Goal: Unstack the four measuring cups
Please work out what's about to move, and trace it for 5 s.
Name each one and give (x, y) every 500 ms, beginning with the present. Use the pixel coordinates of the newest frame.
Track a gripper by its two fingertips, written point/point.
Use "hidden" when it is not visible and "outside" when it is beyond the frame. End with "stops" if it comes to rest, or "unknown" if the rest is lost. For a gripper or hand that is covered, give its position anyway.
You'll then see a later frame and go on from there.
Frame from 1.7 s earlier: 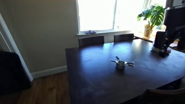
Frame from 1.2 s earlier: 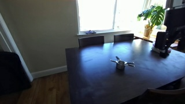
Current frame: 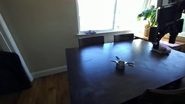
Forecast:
gripper: (170, 43)/(156, 48) (170, 41)/(155, 46) (162, 35)/(150, 38) (148, 40)/(138, 43) (146, 41)/(136, 44) (143, 44)/(135, 48) (139, 47)/(133, 52) (137, 48)/(132, 54) (135, 52)/(131, 58) (132, 55)/(126, 59) (127, 56)/(120, 59)

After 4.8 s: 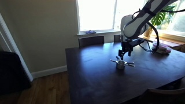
smallest metal measuring cup: (121, 62) (121, 62) (121, 62) (121, 62) (122, 61) (124, 60) (127, 55) (131, 52) (130, 55) (130, 59) (132, 61)
gripper: (129, 56)/(122, 60) (126, 56)/(118, 58) (124, 57)/(115, 58) (120, 59)/(113, 60) (118, 58)/(116, 59) (121, 56)/(119, 56) (124, 50)/(121, 50) (128, 48)/(125, 49) (127, 53)/(125, 53) (127, 55)/(125, 55) (128, 57)/(126, 58)

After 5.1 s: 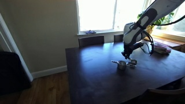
gripper: (128, 58)/(126, 59) (132, 56)/(128, 58) (133, 53)/(128, 57) (135, 53)/(133, 58) (136, 55)/(136, 61) (134, 57)/(136, 63) (125, 56)/(127, 62) (117, 56)/(118, 62) (115, 58)/(116, 64) (115, 62)/(116, 66) (116, 63)/(116, 65)

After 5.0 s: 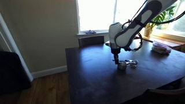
small metal measuring cup: (125, 64) (126, 63) (128, 60) (128, 58) (123, 55) (118, 54) (118, 57) (118, 60) (119, 62) (119, 64) (118, 64)
medium metal measuring cup: (121, 64) (123, 62) (126, 60) (126, 58) (122, 55) (117, 54) (116, 57) (116, 60) (117, 62) (116, 64) (114, 64)
largest metal measuring cup: (124, 66) (125, 65) (126, 65) (126, 65) (126, 65) (126, 65) (126, 65) (127, 66) (129, 66) stops
gripper: (116, 63)/(116, 65) (118, 61)/(118, 61) (121, 59)/(122, 59) (121, 56)/(121, 56) (117, 53)/(117, 53) (113, 49)/(113, 50) (113, 53)/(113, 54) (112, 57)/(112, 58) (111, 60)/(111, 60) (111, 63)/(111, 64) (113, 58)/(112, 62)

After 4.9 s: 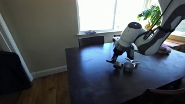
small metal measuring cup: (119, 65) (116, 63) (115, 63) (115, 63) (115, 63) (115, 63) (115, 63) (116, 62) (117, 61) (118, 60) (119, 60)
medium metal measuring cup: (116, 64) (111, 64) stops
gripper: (112, 60)/(111, 62) (115, 56)/(113, 62) (117, 56)/(115, 63) (119, 57)/(116, 63) (119, 55)/(115, 60) (118, 53)/(115, 58) (118, 53)/(116, 58) (117, 55)/(116, 61) (118, 56)/(117, 61) (120, 52)/(119, 57) (118, 52)/(116, 57)

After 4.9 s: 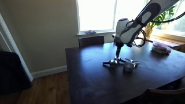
gripper: (119, 52)/(118, 57) (115, 52)/(114, 58) (115, 53)/(114, 59) (116, 56)/(116, 62) (116, 59)/(115, 65) (116, 58)/(116, 64) (115, 59)/(114, 64) (113, 61)/(113, 65) (111, 62)/(111, 63) (108, 58)/(108, 59) (111, 56)/(110, 57)

